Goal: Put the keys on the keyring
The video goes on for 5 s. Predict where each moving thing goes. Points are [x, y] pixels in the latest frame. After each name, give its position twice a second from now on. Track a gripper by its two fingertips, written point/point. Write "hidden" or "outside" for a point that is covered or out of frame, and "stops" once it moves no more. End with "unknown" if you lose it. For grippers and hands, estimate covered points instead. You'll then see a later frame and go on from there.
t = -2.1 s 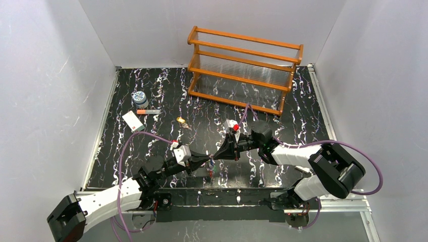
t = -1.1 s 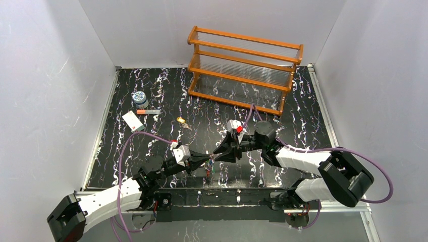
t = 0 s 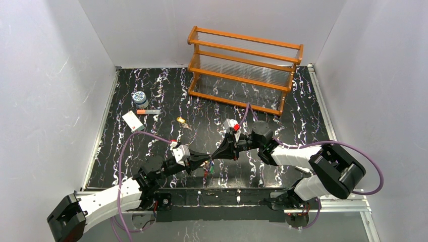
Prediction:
robot's left gripper: [210, 156]/[210, 156] [209, 153]/[212, 160] [213, 151]/[215, 158] [216, 159]/[217, 162] [218, 160]/[218, 160] [217, 160]/[217, 160] [213, 157]/[213, 157] stops
robot's right gripper: [211, 157]/[211, 157] [215, 156]/[215, 156] [219, 158]/[219, 158] [218, 159]/[218, 159] [218, 160]/[218, 160] [219, 158]/[219, 150] [220, 160]/[219, 151] [218, 159]/[217, 155] [216, 160]/[216, 158] stops

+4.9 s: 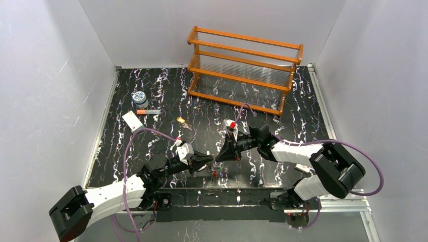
robot's left gripper: [213, 157]/[213, 157] [213, 157]/[213, 157] [213, 157]/[213, 157] [213, 157]/[213, 157] [213, 157]/[213, 157] [213, 157]/[213, 157] [207, 146]/[214, 158] [165, 125]/[184, 128] [150, 133]/[168, 133] [149, 125]/[167, 124] [148, 127]/[165, 125]
robot's right gripper: [215, 160]/[215, 160] [212, 160]/[212, 160] [210, 160]/[210, 157] [215, 163]/[214, 154] [214, 162]/[213, 156] [213, 159]/[212, 157] [213, 155]/[213, 155] [220, 150]/[220, 150] [226, 146]/[226, 146] stops

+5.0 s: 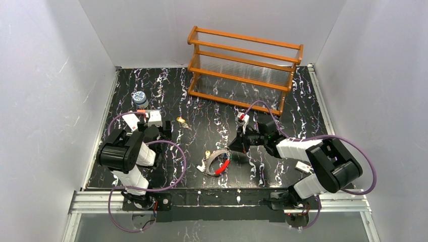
robot's right gripper: [227, 148]/[227, 147] [226, 147]/[232, 141] [227, 144]/[234, 137] stops

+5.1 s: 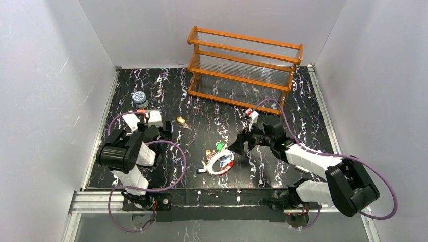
robot's left gripper: [148, 127]/[165, 125] [148, 127]/[165, 125] [148, 127]/[165, 125] [147, 127]/[164, 125] [148, 104]/[165, 96] [188, 139]/[197, 134] [203, 164]/[210, 163] [208, 160]/[211, 161] [202, 141]/[210, 143] [200, 160]/[208, 159] [205, 153]/[209, 151]
robot's right gripper: [228, 147]/[238, 138] [228, 148]/[237, 139] [227, 148]/[236, 140] [227, 145]/[237, 137] [230, 133]/[243, 125] [232, 144]/[244, 141] [231, 154]/[238, 154] [231, 161]/[231, 161] [226, 160]/[232, 159] [234, 141]/[242, 141] [231, 157]/[233, 157]

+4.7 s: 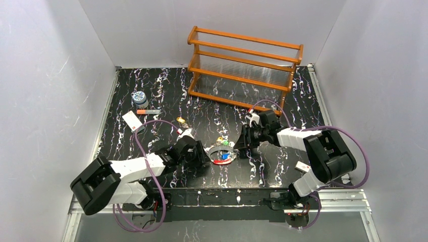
large metal keyring with red grip and keys: [221, 154] [217, 155] [215, 156] [214, 156] [213, 156] [212, 156] [208, 159] stops
robot's left gripper: [204, 161]/[210, 159] [199, 143]/[204, 142] [192, 150]/[199, 148] [201, 152]/[204, 151] [193, 144]/[199, 142] [197, 156]/[201, 155] [199, 147]/[202, 147] [183, 140]/[194, 139] [184, 141]/[197, 140] [189, 141]/[201, 139] [194, 146]/[205, 144]
robot's right gripper: [234, 147]/[239, 147] [226, 162]/[228, 162] [226, 149]/[232, 148] [223, 160]/[225, 160] [220, 156]/[226, 155] [222, 153]/[227, 152] [212, 169]/[215, 169] [216, 153]/[224, 147] [227, 164]/[230, 150] [225, 168]/[223, 158] [222, 166]/[221, 158]

